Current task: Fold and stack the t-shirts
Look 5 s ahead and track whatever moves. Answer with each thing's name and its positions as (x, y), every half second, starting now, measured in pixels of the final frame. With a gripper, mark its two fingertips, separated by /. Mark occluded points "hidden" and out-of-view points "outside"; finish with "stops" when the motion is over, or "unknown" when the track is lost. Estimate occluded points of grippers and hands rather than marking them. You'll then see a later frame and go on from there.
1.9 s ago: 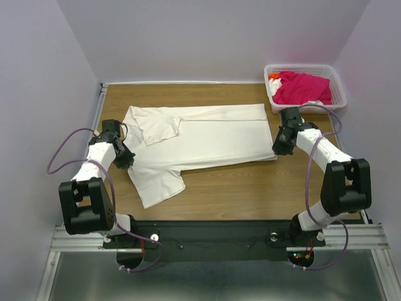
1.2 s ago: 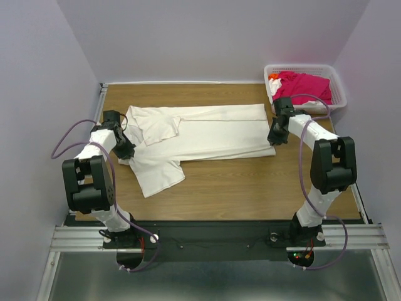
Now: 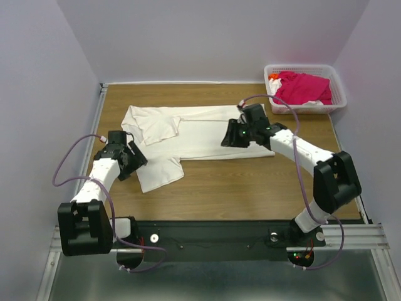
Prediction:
robot's left gripper: (130, 174)/(144, 163) (141, 183)/(154, 174) (144, 183)/(152, 178) (149, 177)/(149, 177) (147, 148)/(147, 148) (147, 135)/(147, 135) (148, 134)/(148, 134) (139, 130)/(155, 122) (152, 140)/(169, 135) (181, 152)/(194, 151) (184, 154)/(196, 154)
robot's right gripper: (222, 144)/(229, 144) (191, 167)/(197, 167) (179, 173)/(184, 173) (182, 173)/(182, 173) (179, 151)/(179, 151) (181, 134)/(181, 134) (180, 134)/(180, 134) (186, 131)/(192, 132) (214, 139)/(216, 139) (217, 154)/(218, 153) (219, 151)/(220, 151)

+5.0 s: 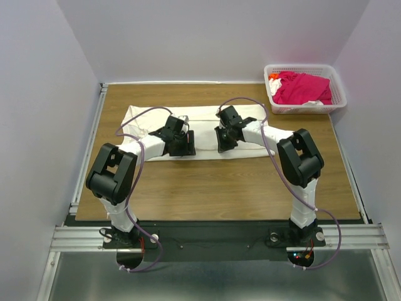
white t-shirt: (195, 134) (195, 134) (195, 134) (195, 134) (195, 134) (198, 137) (201, 140) stops
robot's left gripper: (184, 154)/(196, 154) (185, 154)/(197, 154) (186, 152)/(198, 152) (155, 145)/(166, 140) (125, 159)/(133, 151) (125, 164)/(131, 154) (119, 167)/(130, 153) (150, 159)/(163, 147) (160, 146)/(169, 136) (164, 133)/(171, 124) (153, 130)/(164, 122)
robot's right gripper: (219, 151)/(220, 151) (231, 130)/(232, 130) (244, 136)/(246, 136) (258, 151)/(260, 151) (261, 151)/(262, 152) (275, 156)/(276, 157) (273, 146)/(280, 150) (247, 144)/(260, 148) (248, 145)/(261, 149) (248, 144)/(261, 148) (232, 142)/(244, 142)

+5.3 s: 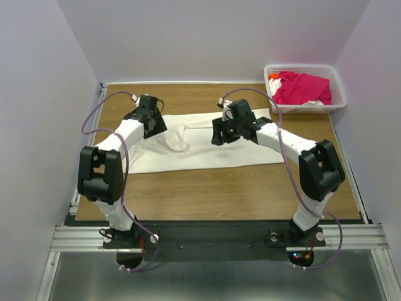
robot's left gripper: (153, 134)/(163, 130) (162, 141)/(165, 140) (165, 127)/(165, 127) (166, 124)/(168, 123) (160, 122)/(166, 119) (135, 163)/(139, 159) (133, 165)/(136, 161) (131, 136)/(135, 132) (119, 127)/(124, 123) (157, 140)/(163, 137) (158, 134)/(163, 132)
robot's right gripper: (212, 142)/(221, 139) (199, 146)/(207, 141) (195, 149)/(203, 144) (192, 145)/(200, 140) (193, 143)/(201, 139) (212, 154)/(219, 152) (243, 158)/(252, 159) (230, 173)/(240, 173) (222, 176)/(231, 173) (234, 183)/(242, 180) (214, 199)/(221, 194)

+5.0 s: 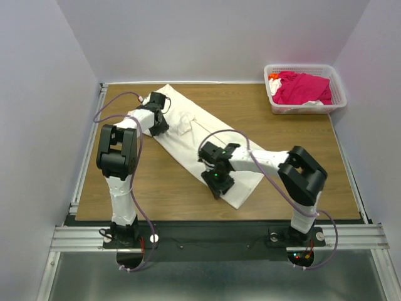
white t-shirt: (198, 146) (190, 145) (187, 146) (185, 150) (184, 155) (185, 156) (185, 156) (185, 156) (186, 151) (188, 149) (191, 147)
robot's left gripper: (157, 134)/(163, 131) (140, 119)/(146, 116) (136, 118)/(151, 111) (143, 147)/(158, 141) (158, 132)/(173, 128) (152, 142)/(167, 138) (149, 164)/(163, 159) (154, 137)/(168, 133) (164, 132)/(176, 129) (163, 126)/(178, 122) (139, 151)/(158, 143)
robot's right gripper: (214, 199)/(221, 195) (175, 199)/(180, 194) (219, 167)/(227, 163) (222, 185)/(228, 181) (208, 200)/(214, 195) (211, 148)/(216, 146) (213, 156)/(218, 155) (204, 147)/(210, 145) (205, 144)/(211, 143) (215, 137)/(223, 136) (223, 148)/(240, 146)

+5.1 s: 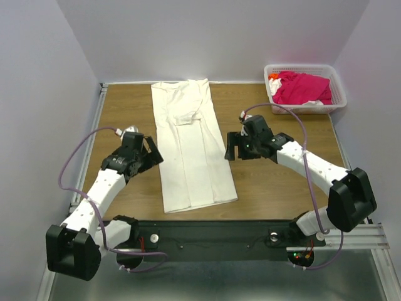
white t-shirt: (191, 147) (191, 147) (191, 147) (191, 147) (190, 143) (188, 131) (186, 121) stops
robot's left gripper: (143, 168)/(160, 159) (158, 196)/(173, 189) (162, 206)/(174, 201) (165, 205)/(172, 203) (169, 204)/(169, 204) (162, 162)/(162, 162) (154, 134)/(154, 134) (157, 123)/(157, 123) (154, 127)/(159, 126) (162, 123)/(169, 121) (168, 149)/(171, 149)
robot's right gripper: (225, 158)/(241, 157) (230, 182)/(242, 183) (229, 192)/(242, 192) (226, 194)/(237, 194) (232, 199)/(232, 199) (224, 152)/(224, 152) (214, 127)/(214, 127) (216, 125)/(216, 125) (215, 127)/(216, 127) (207, 119)/(211, 119) (201, 134)/(204, 133)

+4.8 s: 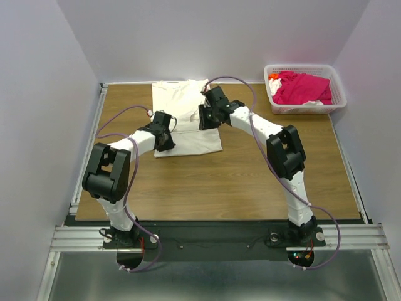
white t-shirt: (185, 119) (185, 119) (185, 119) (185, 120) (188, 127) (195, 140) stops
robot's left gripper: (168, 148)/(171, 147) (168, 149)/(171, 149) (169, 149)/(171, 149) (169, 150)/(172, 150) (173, 159)/(175, 158) (172, 181)/(180, 178) (170, 166)/(182, 161) (173, 146)/(183, 140) (168, 138)/(176, 129) (165, 139)/(174, 134) (165, 156)/(169, 154)
robot's right gripper: (201, 128)/(204, 128) (199, 133)/(202, 132) (200, 108)/(206, 107) (208, 121)/(214, 121) (216, 151)/(222, 151) (232, 169)/(238, 169) (225, 151)/(232, 151) (224, 152)/(231, 152) (222, 146)/(228, 146) (214, 144)/(218, 143) (218, 138)/(221, 138)

